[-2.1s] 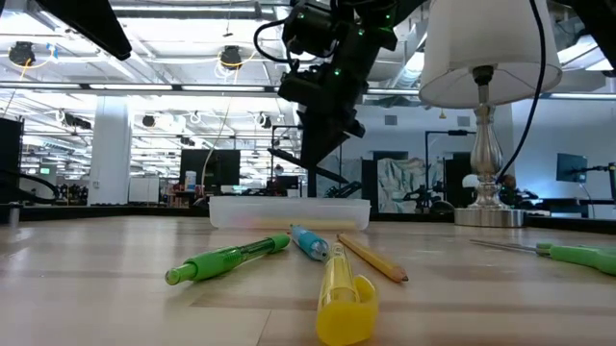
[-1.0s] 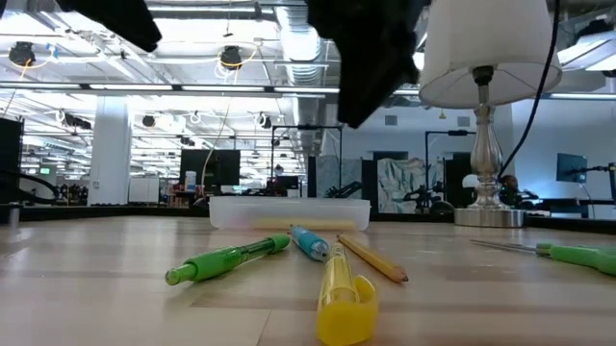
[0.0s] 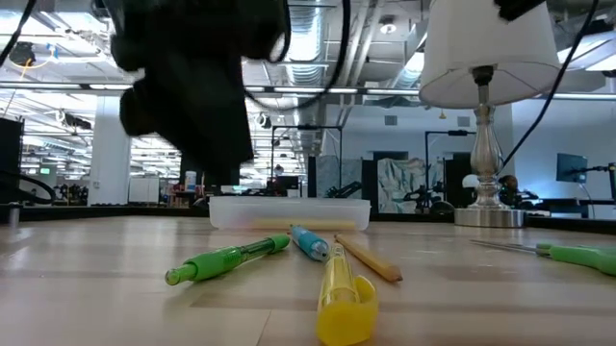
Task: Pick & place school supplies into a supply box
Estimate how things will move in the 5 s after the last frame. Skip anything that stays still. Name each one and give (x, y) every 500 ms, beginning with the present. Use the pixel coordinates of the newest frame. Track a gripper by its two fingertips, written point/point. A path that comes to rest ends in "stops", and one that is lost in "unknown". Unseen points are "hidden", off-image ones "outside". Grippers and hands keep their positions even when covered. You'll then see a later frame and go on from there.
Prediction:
green pen: (229, 259) (229, 259) (229, 259) (229, 259) (229, 259) (229, 259) (229, 259) (229, 259) (264, 262) (234, 259) (200, 252)
blue pen: (309, 242) (309, 242) (309, 242) (309, 242) (309, 242) (309, 242) (309, 242) (309, 242) (309, 242) (314, 244) (337, 244)
yellow wooden pencil: (368, 258) (368, 258) (366, 258) (368, 258) (367, 258) (367, 258) (367, 258) (367, 258) (434, 254) (491, 251) (507, 251)
yellow highlighter: (344, 295) (344, 295) (344, 295) (344, 295) (344, 295) (344, 295) (344, 295) (344, 295) (472, 287) (504, 284) (504, 284)
robot's left gripper: (229, 172)/(244, 153) (255, 201)/(279, 185) (270, 193)/(297, 174) (273, 190)/(300, 172) (277, 187)/(303, 170) (277, 185)/(304, 169) (272, 188)/(299, 171) (242, 207)/(270, 192) (240, 278)/(272, 270) (212, 289)/(229, 287) (169, 295)/(172, 296)
robot's right gripper: (503, 10)/(506, 20) outside outside outside outside outside outside outside outside outside outside

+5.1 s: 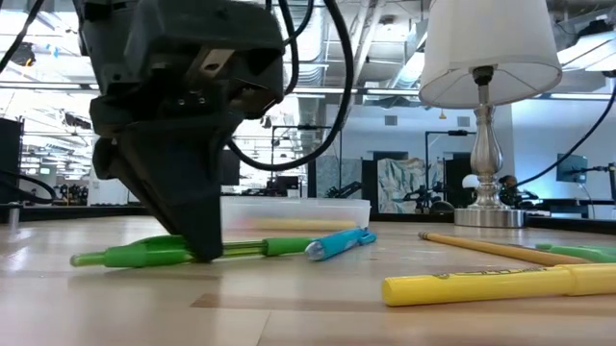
green pen: (195, 251) (171, 248) (153, 246) (145, 246) (145, 246) (146, 245) (147, 244) (179, 220) (221, 188) (264, 155) hidden
robot's left gripper: (164, 294)/(166, 295) (139, 286)/(141, 289) (120, 284)/(121, 286) (116, 275)/(118, 282) (153, 266)/(155, 273) (163, 270)/(167, 275) (171, 270)/(171, 270) (181, 249)/(181, 249) (212, 200)/(213, 201) (260, 158)/(261, 158) (289, 162)/(290, 162)

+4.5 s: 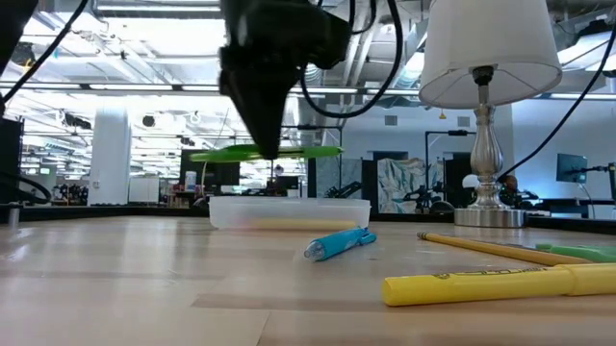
robot's left gripper: (264, 157)/(265, 157) (290, 162)/(290, 162) (289, 168)/(289, 168) (286, 170)/(286, 173) (288, 106)/(288, 101) outside outside (170, 29)/(164, 6) (164, 48)/(160, 30) stops
robot's right gripper: outside outside outside outside outside outside/(406, 1) outside/(391, 6) (424, 34)/(426, 61) (470, 84)/(476, 102) (458, 181)/(466, 191) (462, 228)/(471, 232)

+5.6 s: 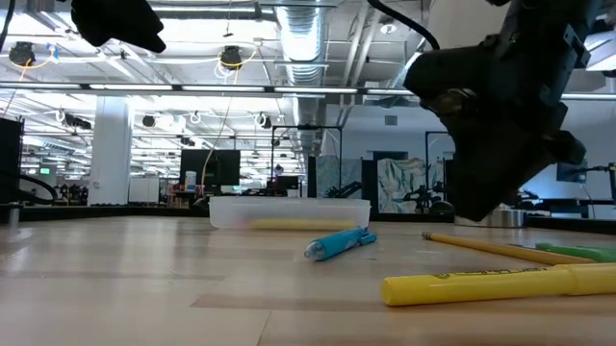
yellow wooden pencil: (513, 251) (516, 251) (517, 251) (510, 250) (504, 249) (502, 249) (501, 249) (501, 249) (499, 247) (490, 222) (440, 173)
robot's right gripper: (462, 217)/(473, 220) (482, 240)/(492, 241) (485, 256)/(496, 257) (480, 259)/(484, 259) (470, 257)/(471, 257) (485, 261)/(491, 262) (485, 261)/(485, 261) (484, 261)/(485, 261) (480, 253)/(480, 253) (451, 222)/(451, 222) (410, 175)/(410, 175)

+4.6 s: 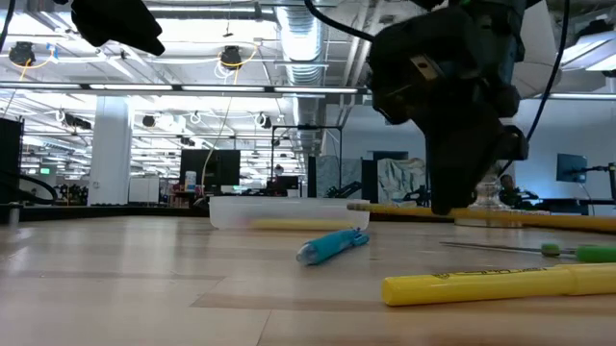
yellow wooden pencil: (489, 216) (427, 162) (337, 152) (314, 163) (303, 176) (296, 200) hidden hidden hidden hidden hidden
robot's left gripper: (163, 50)/(160, 34) (160, 55)/(156, 41) (162, 55)/(159, 41) (166, 53)/(166, 39) (165, 54)/(166, 40) (166, 53)/(168, 39) (174, 43)/(177, 26) (196, 40)/(200, 17) (248, 94)/(254, 68) (322, 145)/(334, 125) (328, 209)/(348, 204)
robot's right gripper: (445, 216)/(445, 216) (394, 165)/(394, 165) (322, 149)/(322, 149) (299, 153)/(299, 153) (301, 180)/(301, 180) (296, 163)/(306, 168) (308, 72)/(314, 82) (405, 68)/(410, 77) (567, 36)/(567, 48) outside outside

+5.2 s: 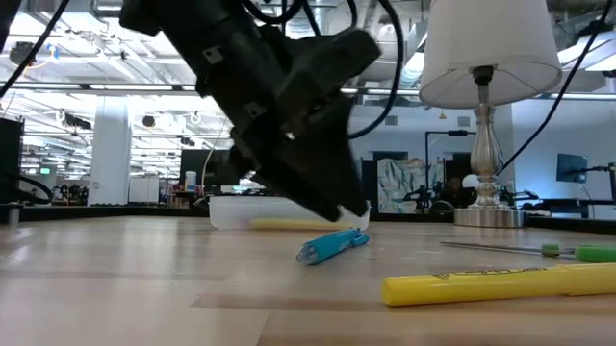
blue pen: (332, 246) (323, 244) (296, 242) (244, 238) (256, 239) stops
robot's left gripper: (338, 214)/(361, 209) (335, 240)/(358, 240) (283, 260)/(294, 270) (235, 249)/(229, 263) (199, 250)/(192, 257) (223, 253)/(211, 261) (235, 254)/(222, 260) (266, 244)/(256, 248) (253, 247)/(247, 251) stops

